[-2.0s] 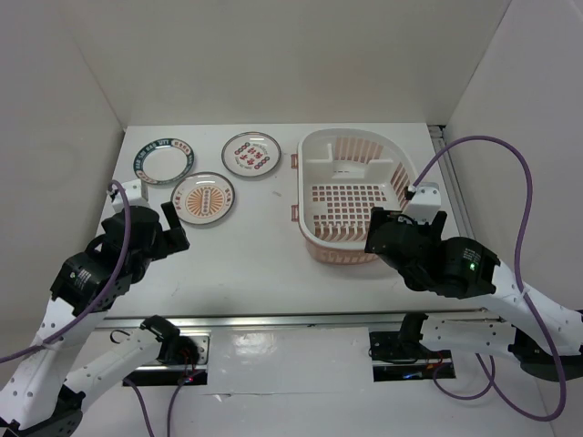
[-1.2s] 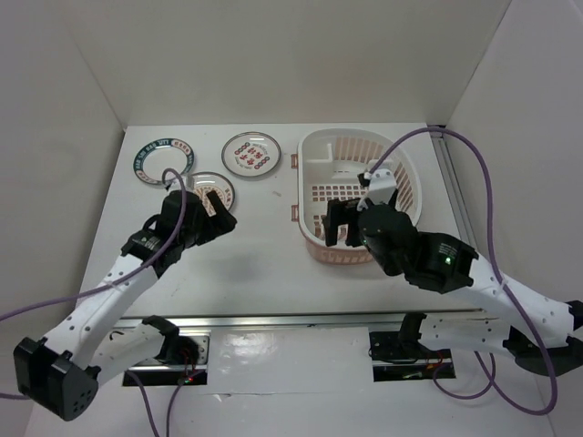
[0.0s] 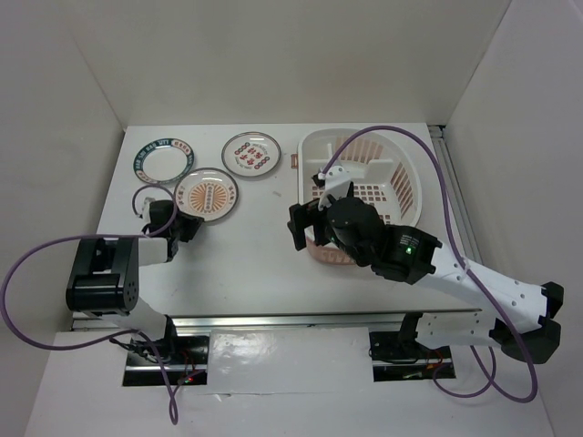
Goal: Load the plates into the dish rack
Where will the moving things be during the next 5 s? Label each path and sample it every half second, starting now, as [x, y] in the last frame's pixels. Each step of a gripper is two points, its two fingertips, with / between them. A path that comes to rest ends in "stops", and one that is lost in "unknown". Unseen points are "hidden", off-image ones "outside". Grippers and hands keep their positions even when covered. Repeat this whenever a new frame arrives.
orange sunburst plate: [206, 194] [213, 192] [214, 189] [245, 186] [251, 190] [289, 179] [350, 171] [346, 196] [343, 207] [339, 211] [337, 213]
robot's left gripper: [199, 222]/[201, 218] [200, 215]/[200, 215] [196, 214]/[196, 213] [215, 205]/[216, 205] [220, 207]/[220, 206] [213, 216]/[228, 210] [200, 223]/[218, 216] [190, 222]/[215, 216] stops
robot's right gripper: [289, 223]/[323, 207] [288, 222]/[322, 206] [273, 211]/[305, 195] [267, 193]/[291, 178] [268, 188]/[269, 187] [302, 181]/[305, 180] [361, 181]/[365, 182] [358, 204]/[362, 204] [355, 213]/[358, 213] [351, 216]/[354, 217] [339, 217]/[359, 219]

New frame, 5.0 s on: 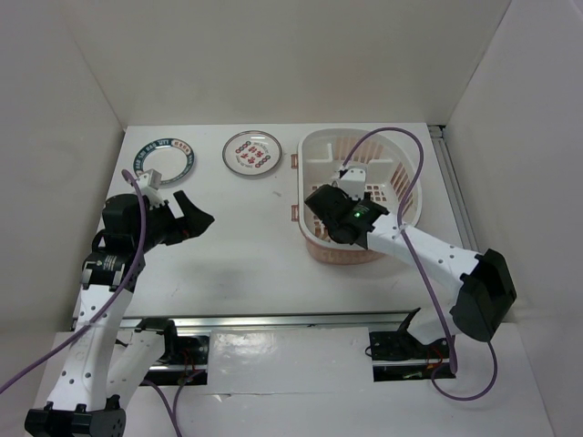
plate with red characters: [251, 154] [251, 154] [251, 154] [251, 154] [251, 154] [254, 152] [241, 159] [235, 159] [250, 170] [260, 177] [315, 165]
robot's left gripper: [186, 223]/[212, 217] [181, 225]/[207, 214] [214, 243]/[229, 224] [233, 193]/[242, 175] [238, 179]/[246, 161] [240, 173]/[241, 171] [230, 175]/[231, 173] [199, 170]/[201, 168] [215, 186]/[217, 186] [227, 191]/[229, 191] [211, 193]/[230, 189]
robot's right gripper: [339, 217]/[359, 219] [328, 200]/[364, 205] [309, 200]/[346, 193] [304, 207]/[339, 192] [300, 208]/[334, 193] [299, 208]/[332, 192] [298, 210]/[331, 194] [284, 187]/[314, 171] [292, 158]/[312, 143] [283, 168]/[286, 166] [323, 151]/[325, 151]

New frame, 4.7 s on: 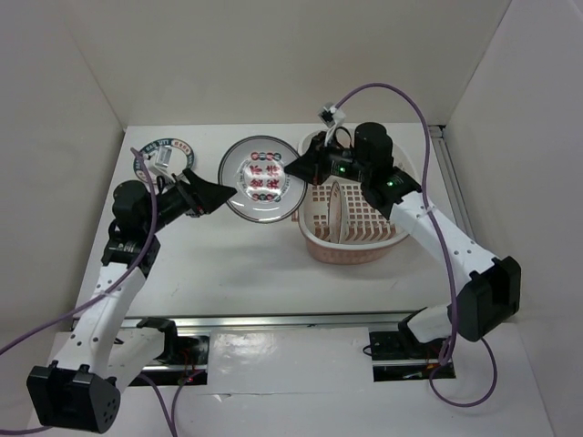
plate with red characters: [263, 179] [348, 156] [373, 169] [364, 198] [357, 209] [355, 211] [353, 213] hidden [353, 213] [353, 213] hidden
green-rimmed plate: [164, 161] [164, 161] [164, 161] [164, 161] [164, 161] [164, 161] [164, 161] [164, 161] [164, 161] [164, 161] [185, 169]
robot's left gripper: [221, 191]/[234, 189] [203, 204]/[224, 200] [203, 217]/[225, 213] [201, 219]/[224, 216] [199, 219]/[223, 216] [198, 219]/[222, 215] [194, 221]/[219, 214] [189, 258]/[203, 234] [172, 220]/[172, 195] [163, 188]/[159, 164] [164, 178]/[164, 178]
robot's right gripper: [286, 167]/[287, 166] [377, 139]/[379, 139] [393, 179]/[395, 179] [382, 199]/[384, 199] [375, 208]/[377, 208] [364, 212]/[377, 213] [349, 199]/[385, 204] [321, 212]/[360, 204] [284, 228]/[318, 209] [267, 236]/[299, 214] [263, 239]/[294, 217]

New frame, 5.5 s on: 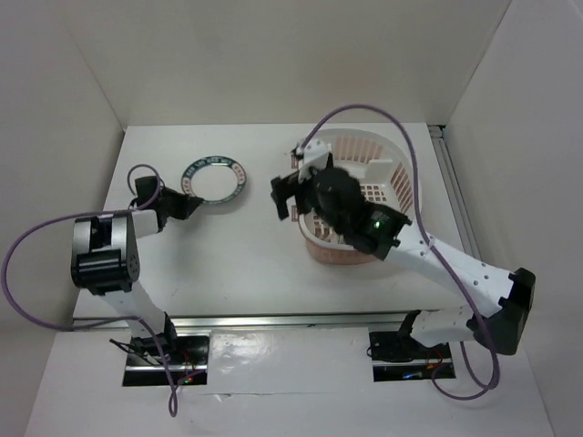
green-rimmed plate: [214, 179] [249, 179] [257, 185] [258, 185] [266, 180] [317, 168] [373, 154] hidden [377, 205] [375, 209] [373, 212]
robot's left gripper: [201, 199]/[201, 199] [225, 196]/[225, 196] [232, 201]/[232, 201] [232, 202]/[232, 202] [235, 196]/[235, 196] [219, 196]/[234, 190] [217, 220]/[236, 214] [222, 223]/[239, 219] stops
robot's right gripper: [273, 192]/[306, 176] [267, 167]/[293, 156] [261, 182]/[285, 170] [271, 172]/[298, 160] [280, 167]/[280, 167] [333, 157]/[335, 157] [403, 165]/[406, 166] [402, 186]/[405, 186] [393, 195]/[395, 195] [392, 202]/[394, 202] [384, 206]/[395, 206]

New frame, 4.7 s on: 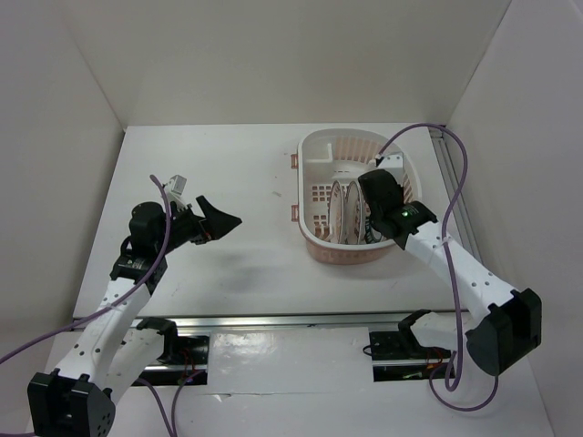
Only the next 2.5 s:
robot's left gripper: [222, 223]/[240, 219] [222, 223]/[240, 219] [222, 223]/[240, 219] [216, 216]/[236, 211] [165, 211]/[196, 212] [151, 237]/[184, 237]
robot's right gripper: [389, 205]/[392, 205] [378, 206]/[400, 207] [380, 188]/[417, 193] [386, 177]/[425, 184] [409, 202]/[449, 210] [418, 219]/[458, 225]

